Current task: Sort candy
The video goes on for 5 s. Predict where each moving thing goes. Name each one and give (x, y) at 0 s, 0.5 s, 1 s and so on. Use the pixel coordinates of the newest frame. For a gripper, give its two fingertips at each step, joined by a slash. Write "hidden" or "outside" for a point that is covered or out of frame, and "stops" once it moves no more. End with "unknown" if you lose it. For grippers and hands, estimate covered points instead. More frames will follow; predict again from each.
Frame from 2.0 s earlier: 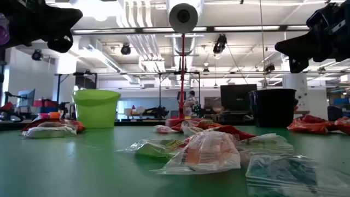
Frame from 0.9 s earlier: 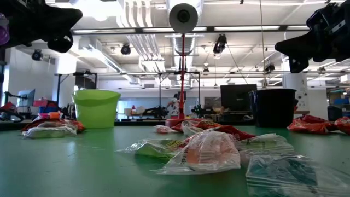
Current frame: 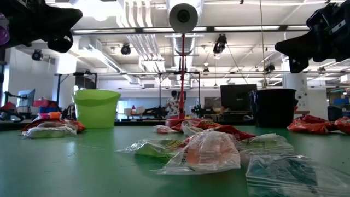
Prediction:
robot's right gripper: (275, 56)/(275, 57) (275, 56)/(275, 57) (275, 55)/(274, 56) (272, 56)/(272, 57) (272, 56)/(272, 57) (272, 56)/(272, 57) (272, 56)/(272, 56) (270, 56)/(270, 57) (268, 53)/(268, 53) stops

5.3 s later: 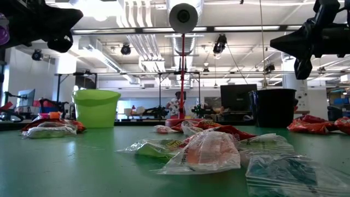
robot's left gripper: (82, 14)/(82, 14) (83, 14)/(83, 14) (86, 16)/(86, 16) (87, 17)/(87, 17) (90, 21)/(90, 21) (89, 17)/(89, 17) (88, 15)/(88, 15) (87, 10)/(87, 10) (93, 28)/(93, 28) (97, 7)/(97, 5) (111, 2)/(111, 0)

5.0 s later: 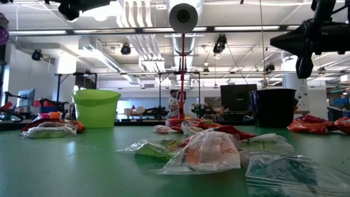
robot's left gripper: (111, 2)/(111, 0) outside (125, 5)/(129, 1) (118, 22)/(121, 20) (106, 53)/(106, 51) (131, 73)/(129, 74) (155, 78)/(155, 79) (155, 52)/(155, 52) (140, 42)/(142, 41) (136, 51)/(137, 49) (153, 57)/(149, 56)
robot's right gripper: (268, 47)/(268, 49) (275, 8)/(272, 18) outside/(269, 5) outside/(257, 3) outside/(248, 9) (243, 2)/(244, 12) outside/(244, 9) stops

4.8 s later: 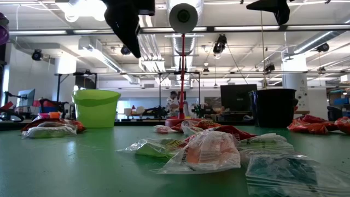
small red candy in clear wrapper: (165, 129) (165, 129) (165, 129) (165, 129) (165, 130) (164, 130) (164, 130) (153, 101) (141, 75) (118, 64) (106, 67)
robot's left gripper: (140, 57)/(139, 57) (164, 68)/(158, 67) (165, 88)/(158, 87) (166, 110)/(158, 108) (165, 125)/(157, 124) (163, 134)/(158, 133) (159, 132)/(159, 132) (160, 97)/(160, 97) (137, 73)/(137, 73) (116, 62)/(116, 62) (102, 66)/(102, 66)
robot's right gripper: outside/(245, 8) outside/(245, 8) outside/(245, 8) outside/(245, 8) outside/(245, 9) outside/(245, 9) outside/(245, 9) outside/(245, 9) (246, 7)/(248, 17) stops

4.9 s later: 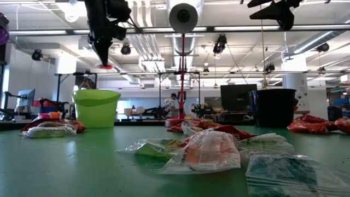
dark red candy packet: (313, 121) (313, 121) (313, 121) (313, 121) (313, 121) (313, 121) (313, 121) (314, 122) (316, 124) (313, 120) (291, 97)
robot's left gripper: (104, 66)/(105, 66) (102, 66)/(103, 65) (111, 62)/(111, 61) (112, 62)/(112, 61) (115, 61)/(115, 60) (118, 60)/(119, 59) stops
robot's right gripper: (247, 9)/(248, 19) (247, 9)/(248, 19) (252, 32)/(255, 40) (260, 44)/(266, 52) (277, 65)/(288, 71) (301, 87)/(315, 89) (308, 103)/(321, 101) (308, 117)/(322, 114) (319, 133)/(330, 130) (323, 130)/(324, 130) (288, 95)/(288, 95)

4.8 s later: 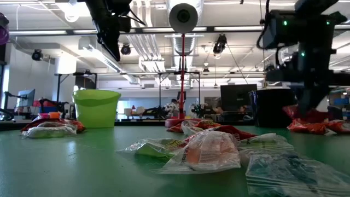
dark red candy packet: (306, 114) (268, 70) hidden hidden hidden hidden hidden hidden hidden hidden hidden
robot's left gripper: (118, 60)/(119, 59) (117, 61)/(118, 59) (117, 61)/(118, 59) (117, 61)/(118, 59) (120, 58)/(121, 55) (125, 53)/(124, 47) (141, 59)/(138, 54) (160, 85)/(154, 84) (176, 100)/(170, 101) (178, 115)/(171, 116) (183, 125)/(177, 126)
robot's right gripper: (304, 114)/(304, 114) (263, 68)/(263, 68) (261, 50)/(261, 50) (272, 65)/(277, 64) (264, 58)/(270, 58) (260, 56)/(266, 58) (257, 50)/(263, 53) (258, 45)/(264, 49) stops

